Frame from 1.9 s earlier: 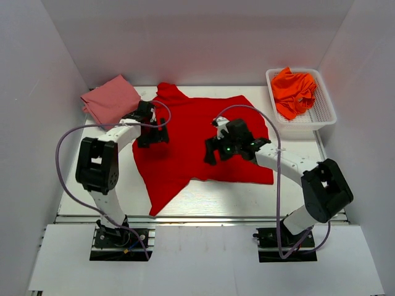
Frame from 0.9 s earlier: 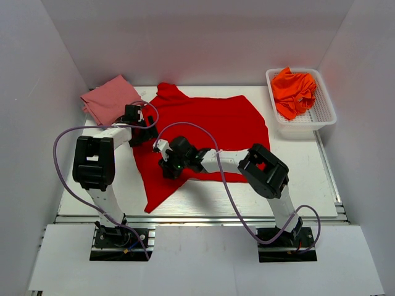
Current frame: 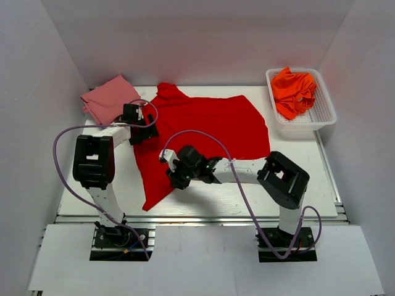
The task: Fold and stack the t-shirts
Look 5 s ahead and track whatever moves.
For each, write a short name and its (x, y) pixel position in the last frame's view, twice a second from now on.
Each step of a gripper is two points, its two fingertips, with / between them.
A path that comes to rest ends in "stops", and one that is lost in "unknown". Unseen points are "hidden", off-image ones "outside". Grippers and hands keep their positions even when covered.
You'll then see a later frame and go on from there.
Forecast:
robot's left gripper: (143, 142)/(159, 136) (143, 142)/(159, 136) (143, 142)/(159, 136) (144, 142)/(159, 136) (143, 141)/(159, 136) (144, 141)/(159, 135) (146, 141)/(161, 137) (150, 124)/(165, 121) (155, 112)/(169, 110) (162, 100)/(175, 99) (161, 97)/(175, 97)
robot's right gripper: (171, 186)/(172, 182) (161, 175)/(165, 169) (166, 175)/(166, 175) (169, 177)/(169, 177) (181, 192)/(181, 192) (198, 214)/(202, 207) (201, 178)/(217, 168) (228, 134)/(245, 134) (235, 127)/(251, 129) (234, 121)/(249, 122) (236, 113)/(253, 113)

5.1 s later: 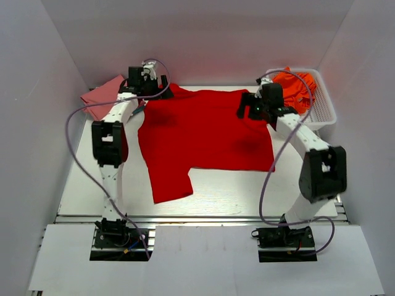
red t-shirt: (199, 135) (199, 135) (199, 135) (199, 135) (200, 135) (201, 137) (204, 140) (205, 134) (206, 129) (207, 126) (207, 125)
robot's left gripper: (159, 96)/(174, 96) (152, 174)/(170, 170) (151, 204)/(164, 200) (160, 199)/(160, 199) (163, 188)/(163, 188) (161, 192)/(161, 192) (164, 197)/(164, 197) (170, 153)/(170, 153) (167, 120)/(167, 120) (166, 105)/(166, 105) (171, 102)/(171, 102)
robot's right gripper: (237, 113)/(254, 114) (252, 138)/(268, 145) (257, 144)/(274, 153) (260, 153)/(277, 162) (261, 165)/(276, 173) (268, 168)/(268, 168) (269, 184)/(269, 184) (266, 164)/(266, 164) (267, 143)/(267, 143) (271, 140)/(271, 140) (270, 139)/(270, 139)

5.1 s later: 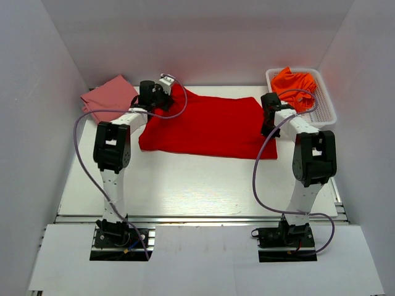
red t-shirt: (207, 125) (208, 123) (208, 123) (207, 122) (203, 132) (193, 161) (193, 161) (193, 161) (193, 162) (185, 167) (185, 167)
robot's left gripper: (173, 101)/(173, 101) (160, 95)/(172, 102) (160, 112)/(173, 116) (158, 135)/(172, 135) (152, 146)/(166, 143) (133, 179)/(151, 171) (134, 147)/(151, 140) (135, 151)/(152, 145) (136, 156)/(153, 149) (137, 159)/(154, 152) (138, 161)/(155, 154)
robot's right gripper: (270, 139)/(270, 139) (261, 133)/(278, 138) (251, 133)/(269, 137) (245, 134)/(262, 138) (246, 143)/(262, 148) (242, 167)/(260, 170) (236, 132)/(252, 131) (239, 130)/(240, 130) (232, 136)/(232, 136) (215, 175)/(219, 173) (209, 159)/(222, 155)

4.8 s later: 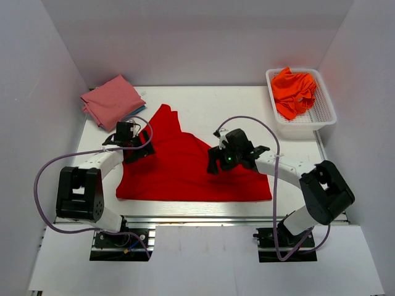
red t-shirt: (185, 167) (185, 167) (185, 167) (185, 167) (185, 167) (185, 167) (186, 167) (190, 162) (193, 156) stops
robot's left gripper: (138, 159)/(154, 152) (138, 161)/(155, 154) (138, 162)/(155, 156) (138, 162)/(155, 156) (138, 162)/(155, 156) (139, 162)/(155, 156) (139, 162)/(155, 155) (139, 158)/(156, 152) (140, 154)/(157, 148) (140, 137)/(157, 132) (148, 95)/(161, 94)
robot's right gripper: (207, 171)/(219, 166) (219, 161)/(230, 158) (221, 166)/(226, 165) (223, 165)/(223, 165) (222, 161)/(226, 160) (223, 166)/(225, 165) (227, 157)/(227, 157) (243, 132)/(243, 132) (251, 116)/(255, 116) (241, 119)/(259, 120) (239, 118)/(257, 119)

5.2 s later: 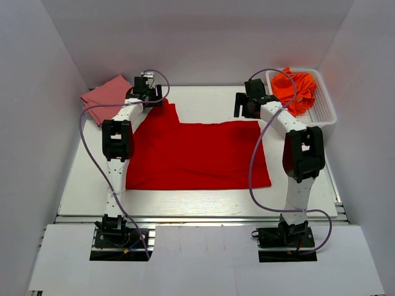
red t-shirt: (193, 153) (193, 153) (193, 153) (193, 153) (193, 154) (195, 155) (197, 160) (197, 165) (197, 166) (198, 163) (199, 159)
robot's left gripper: (151, 103)/(163, 103) (157, 101)/(160, 101) (158, 103)/(158, 103) (156, 95)/(156, 95) (157, 104)/(157, 104) (150, 108)/(150, 108) (139, 139)/(139, 139) (134, 162)/(134, 162) (126, 176)/(142, 166) (144, 160)/(159, 153) (159, 134)/(173, 127)
robot's right gripper: (238, 115)/(256, 117) (240, 122)/(257, 123) (243, 121)/(259, 123) (245, 120)/(260, 123) (253, 121)/(253, 121) (257, 122)/(257, 122) (261, 129)/(261, 129) (264, 142)/(264, 142) (264, 151)/(282, 158) (237, 147)/(253, 150) (236, 163)/(252, 167)

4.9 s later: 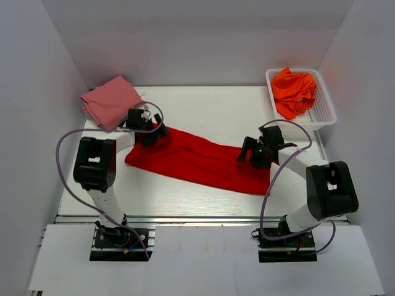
red t-shirt: (199, 161) (199, 151) (188, 150) (184, 150) (184, 150) (184, 150) (184, 150) (184, 150) (183, 147) (182, 137) (182, 128)
robot's left gripper: (156, 142)/(170, 135) (182, 102)/(193, 98) (188, 97)/(198, 93) (186, 96)/(197, 90) (176, 82)/(191, 78) (157, 160)/(173, 156) (156, 208)/(170, 204) (164, 212)/(169, 211) (167, 204)/(167, 204) (168, 171)/(168, 171) (162, 134)/(162, 134)
robot's right gripper: (237, 161)/(252, 166) (214, 184)/(227, 180) (184, 205)/(191, 193) (183, 213)/(188, 198) (191, 189)/(204, 178) (201, 191)/(215, 183) (205, 202)/(218, 197) (212, 203)/(212, 203) (212, 201)/(212, 201) (203, 168)/(203, 168) (202, 132)/(202, 132)

